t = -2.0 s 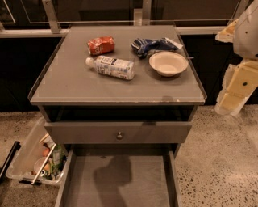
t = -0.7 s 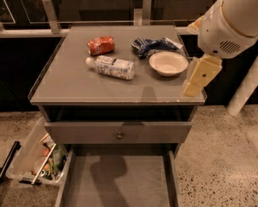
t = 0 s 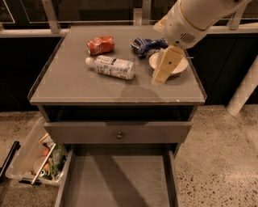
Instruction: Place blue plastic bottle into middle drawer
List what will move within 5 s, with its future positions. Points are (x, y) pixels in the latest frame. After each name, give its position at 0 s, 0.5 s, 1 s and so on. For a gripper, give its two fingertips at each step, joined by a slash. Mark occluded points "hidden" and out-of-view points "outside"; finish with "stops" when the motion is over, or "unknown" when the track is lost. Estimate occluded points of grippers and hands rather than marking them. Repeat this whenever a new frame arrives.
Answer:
plastic bottle with blue-white label: (112, 68) (112, 68) (112, 68) (112, 68) (112, 68) (111, 69) (110, 70) (109, 70) (109, 70) (120, 72) (133, 71)
robot gripper with yellow fingers: (156, 84)/(154, 27) (143, 83)/(141, 33) (134, 85)/(131, 41) (127, 88)/(125, 48) (122, 87)/(122, 50) (120, 81)/(119, 59) (119, 78)/(118, 62) (119, 77)/(118, 62) (121, 76)/(119, 61) (130, 76)/(128, 59) (142, 75)/(139, 56)

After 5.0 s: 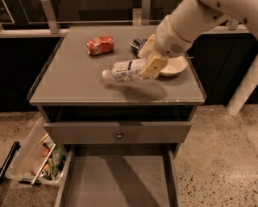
plastic bottle with blue-white label: (133, 71) (144, 76) (154, 96) (159, 119) (156, 135) (152, 142) (150, 154) (150, 163) (148, 166) (144, 167) (138, 169)
robot gripper with yellow fingers: (142, 75)/(139, 56) (155, 83)/(151, 60) (165, 106)/(162, 80) (170, 130)/(168, 103) (167, 147)/(164, 120) (162, 152)/(160, 127) (157, 163)/(156, 141) (157, 174)/(157, 152) (154, 177)/(155, 156) (149, 177)/(151, 158) (142, 179)/(145, 160)

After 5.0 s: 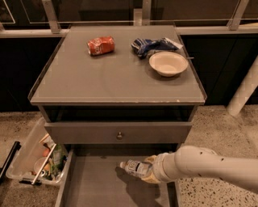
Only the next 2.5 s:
plastic bottle with blue-white label: (138, 169) (134, 169) (130, 171) (127, 173) (125, 174) (125, 177)
robot gripper with yellow fingers: (142, 179)/(145, 160) (137, 179)/(140, 161) (135, 181)/(138, 164) (134, 184)/(137, 167) (133, 185)/(136, 168) (132, 188)/(135, 170)

